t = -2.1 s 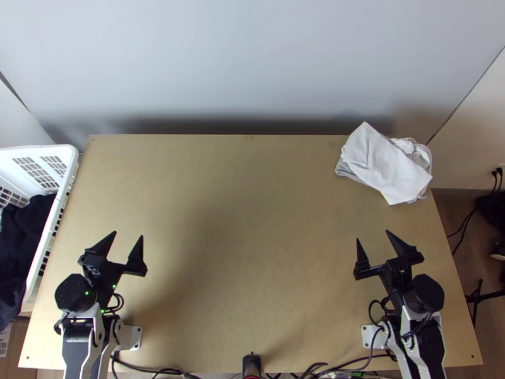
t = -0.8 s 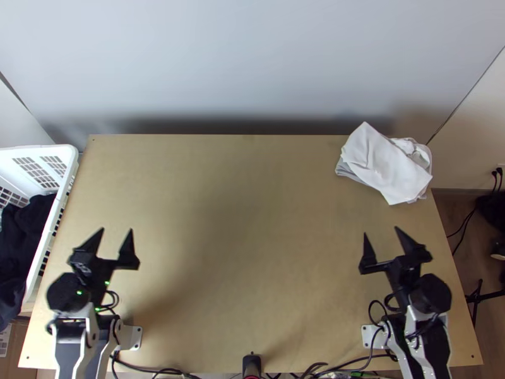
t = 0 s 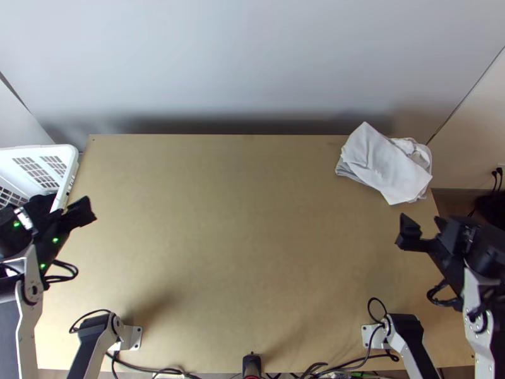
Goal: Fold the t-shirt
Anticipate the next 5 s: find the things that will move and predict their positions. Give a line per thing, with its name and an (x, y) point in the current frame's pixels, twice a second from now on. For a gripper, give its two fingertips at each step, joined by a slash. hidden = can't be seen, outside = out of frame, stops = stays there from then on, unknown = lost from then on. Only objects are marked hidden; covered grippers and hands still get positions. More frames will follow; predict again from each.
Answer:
black printed t-shirt: (21, 246) (21, 246) (21, 246) (21, 246) (21, 246) (21, 246) (20, 243) (19, 238) (23, 224) (47, 204) (110, 218)
robot's left gripper: (63, 211)/(92, 198) (53, 224)/(84, 211) outside/(0, 231) outside/(5, 242) outside/(13, 250) outside/(17, 273) (20, 287)/(24, 284) (3, 259)/(3, 259) outside (0, 115)/(0, 115) (190, 184)/(190, 184)
robot's right gripper: (397, 213)/(433, 216) (400, 213)/(439, 212) (386, 207)/(423, 200) (383, 212)/(420, 203) (390, 210)/(429, 204) (388, 203)/(425, 198) (392, 193)/(431, 188) (395, 187)/(435, 182) (396, 190)/(435, 185) (396, 183)/(436, 179) (398, 178)/(438, 174)

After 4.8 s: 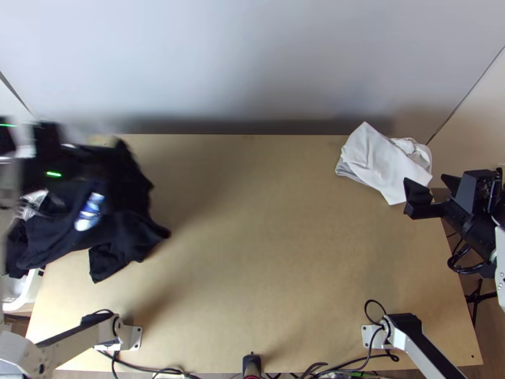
black printed t-shirt: (93, 213) (136, 224) (197, 226) (207, 228) (211, 229) (211, 229) (211, 229) (209, 224) (200, 211) (199, 209) (198, 207)
robot's left gripper: (132, 154)/(132, 154) (237, 219)/(237, 219) (311, 216)/(311, 216) (308, 167)/(323, 185) (225, 148)/(244, 165) (185, 179)/(203, 195) (167, 184)/(185, 198) (160, 172)/(177, 184) (143, 140)/(165, 149) (146, 107)/(173, 121) (144, 130)/(172, 145)
robot's right gripper: (399, 178)/(440, 174) (388, 180)/(427, 176) (381, 191)/(416, 186) (370, 194)/(404, 187) (334, 207)/(363, 196) (303, 238)/(325, 228) (301, 248)/(322, 239) (302, 258)/(322, 247) (302, 257)/(322, 243) (281, 250)/(300, 230) (242, 241)/(263, 233)

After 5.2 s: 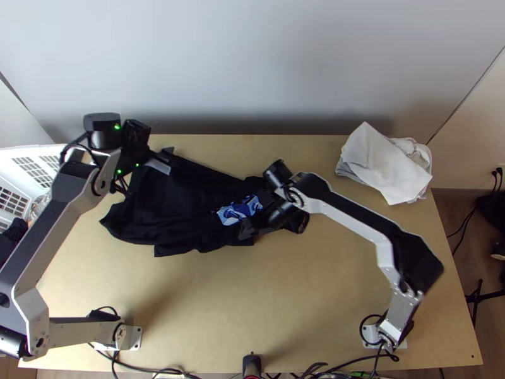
black printed t-shirt: (197, 206) (197, 206) (197, 206) (197, 206) (197, 206) (197, 206) (198, 207) (205, 218) (219, 243) stops
robot's left gripper: (146, 135)/(174, 150) (141, 141)/(169, 156) (136, 140)/(164, 154) (122, 140)/(152, 152) (118, 139)/(148, 151) (117, 139)/(147, 152) (113, 142)/(143, 154) (112, 140)/(142, 152) (114, 135)/(144, 147) (119, 142)/(148, 154) (141, 173)/(165, 186)
robot's right gripper: (233, 241)/(255, 237) (217, 260)/(234, 241) (214, 259)/(219, 229) (211, 252)/(212, 246) (223, 274)/(227, 265) (222, 261)/(228, 233) (220, 238)/(221, 236) (244, 284)/(244, 284) (278, 318)/(278, 315) (248, 287)/(252, 257) (230, 304)/(232, 272)

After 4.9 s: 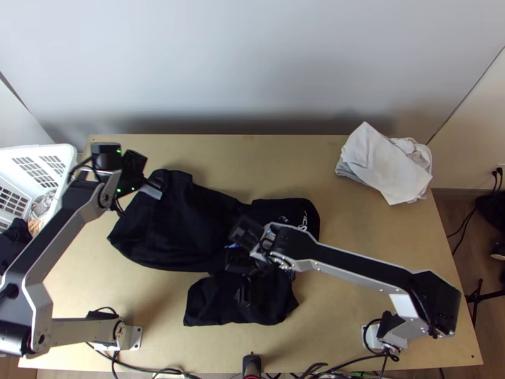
black printed t-shirt: (219, 246) (219, 246) (219, 246) (219, 246) (219, 245) (219, 241) (216, 232) stops
robot's left gripper: (139, 168)/(163, 182) (144, 186)/(165, 195) (141, 202)/(163, 205) (152, 213)/(169, 212) (163, 211)/(163, 211) (162, 163)/(162, 163) (148, 136)/(148, 136) (127, 137)/(127, 137) (138, 137)/(138, 137) stops
robot's right gripper: (233, 302)/(235, 270) (227, 307)/(230, 274) (228, 307)/(233, 274) (227, 305)/(233, 273) (228, 303)/(235, 270) (236, 291)/(245, 259) (243, 281)/(254, 250) (250, 256)/(266, 229) (287, 201)/(309, 199) (285, 213)/(304, 212) (279, 198)/(297, 192)

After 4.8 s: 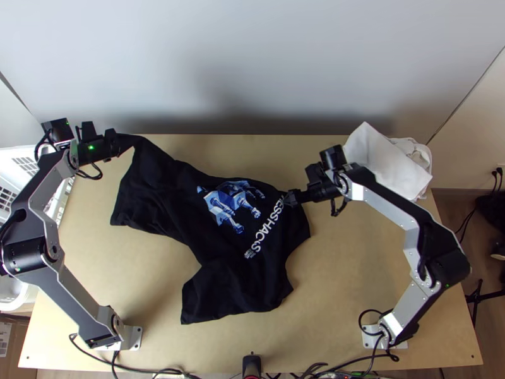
black printed t-shirt: (213, 231) (213, 231) (213, 231) (213, 231) (213, 231) (213, 228) (222, 216) (231, 200) (236, 174) (215, 180) (209, 186)
robot's left gripper: (141, 139)/(141, 139) (140, 142)/(140, 142) (138, 144)/(138, 144) (138, 145)/(138, 145) (137, 143)/(137, 143) (135, 140)/(135, 140) (146, 142)/(146, 142) (146, 117)/(146, 117) (113, 94)/(113, 94) (50, 95)/(50, 95) (16, 94)/(16, 94)
robot's right gripper: (280, 202)/(300, 197) (278, 198)/(295, 191) (278, 194)/(295, 187) (282, 193)/(291, 190) (280, 196)/(286, 195) (286, 189)/(286, 189) (308, 171)/(309, 171) (325, 145)/(326, 145) (359, 115)/(359, 115) (418, 104)/(418, 104) (435, 95)/(436, 95)

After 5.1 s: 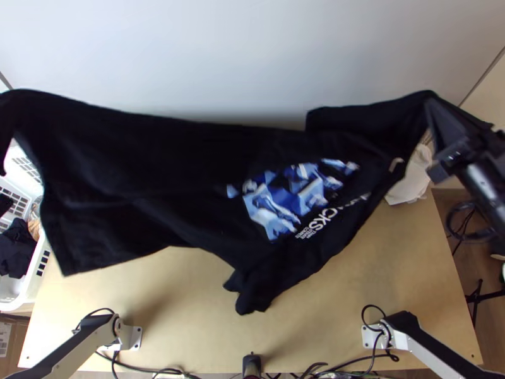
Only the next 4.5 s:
black printed t-shirt: (209, 186) (232, 178) (232, 225) (238, 210) (245, 201) (253, 221) (260, 241) (261, 243) (255, 234) (249, 223)
robot's left gripper: (26, 91)/(26, 91) outside outside outside outside (22, 170)/(22, 170) (117, 193)/(117, 193) (140, 197)/(140, 197) (148, 171)/(148, 171) (153, 159)/(153, 159)
robot's right gripper: (426, 92)/(427, 92) (460, 114)/(460, 113) outside outside outside (504, 172)/(504, 171) (384, 186)/(384, 186) (358, 190)/(358, 190) (351, 163)/(351, 163) (347, 152)/(348, 152)

